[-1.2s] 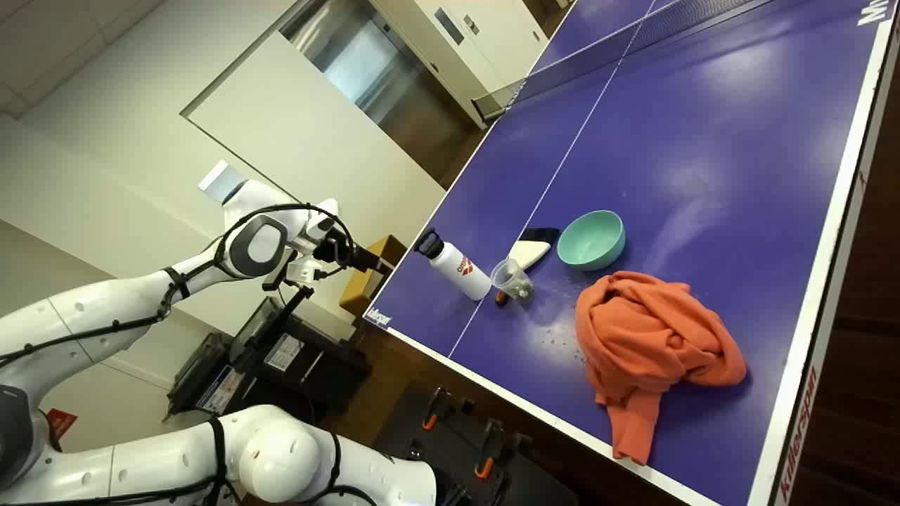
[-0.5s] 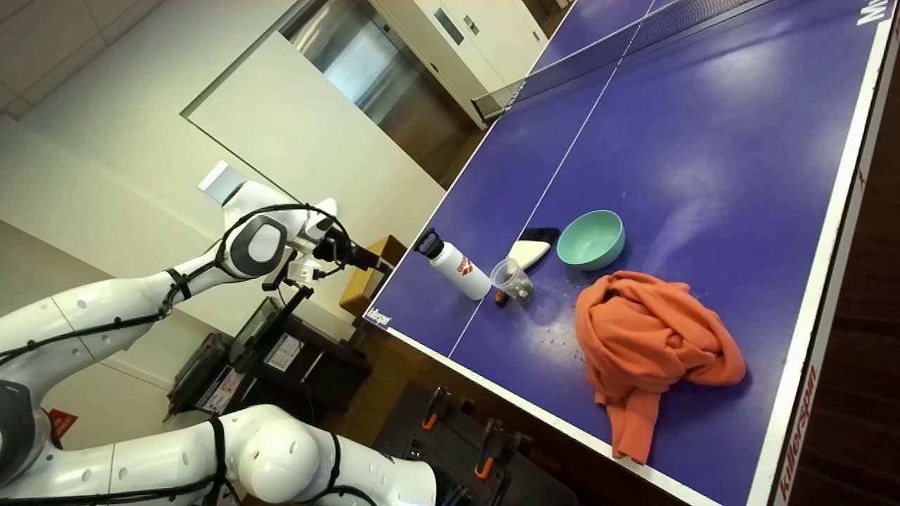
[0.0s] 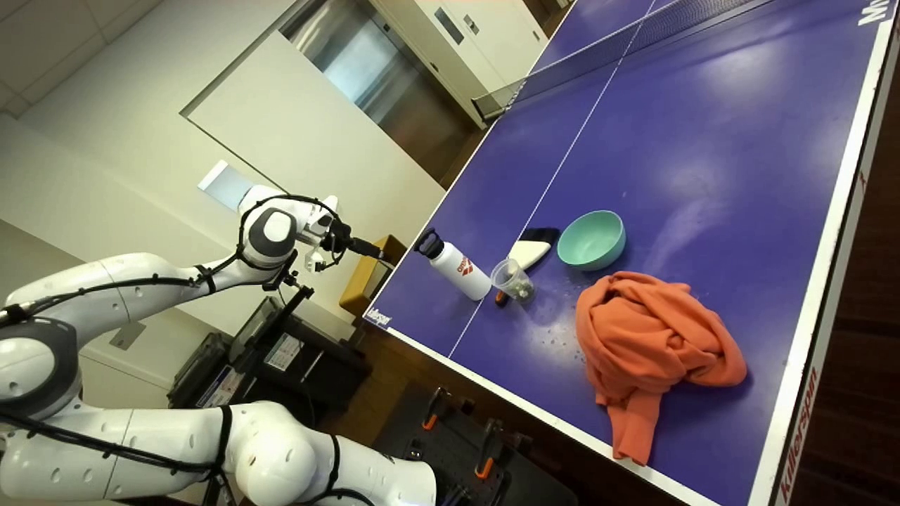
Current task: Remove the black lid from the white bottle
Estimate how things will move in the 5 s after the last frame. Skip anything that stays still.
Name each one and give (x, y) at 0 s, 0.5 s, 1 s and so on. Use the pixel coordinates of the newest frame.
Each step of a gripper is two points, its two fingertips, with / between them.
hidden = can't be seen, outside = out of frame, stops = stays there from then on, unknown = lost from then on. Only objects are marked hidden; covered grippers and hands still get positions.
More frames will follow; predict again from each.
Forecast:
black bottle lid: (429, 243) (429, 243) (429, 243) (429, 243) (429, 243) (428, 242) (426, 239) (417, 236) (400, 233) (398, 247) (406, 273)
gripper: (390, 258)/(379, 255) (397, 243)/(388, 238) (403, 242)/(394, 237) (409, 243)/(399, 237) (417, 247)/(408, 241) (419, 247)/(414, 244) (418, 245)/(415, 244) (407, 234)/(405, 233) (391, 230)/(388, 229) (379, 251)/(375, 251) (378, 277)/(374, 276)

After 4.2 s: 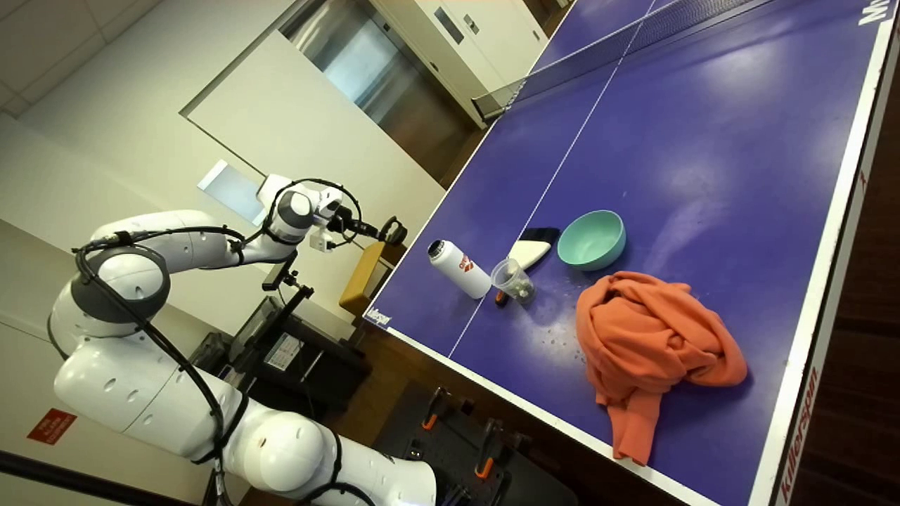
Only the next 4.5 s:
black bottle lid: (394, 232) (401, 258) (409, 284) (420, 306) (438, 319) (451, 321) (459, 327) stops
gripper: (384, 236)/(381, 236) (377, 261)/(373, 260) (385, 288)/(381, 286) (411, 312)/(409, 310) (426, 322)/(423, 319) (439, 323)/(437, 319) (449, 327)/(447, 323) (441, 325)/(433, 314) (422, 317)/(408, 307) (409, 292)/(395, 287)

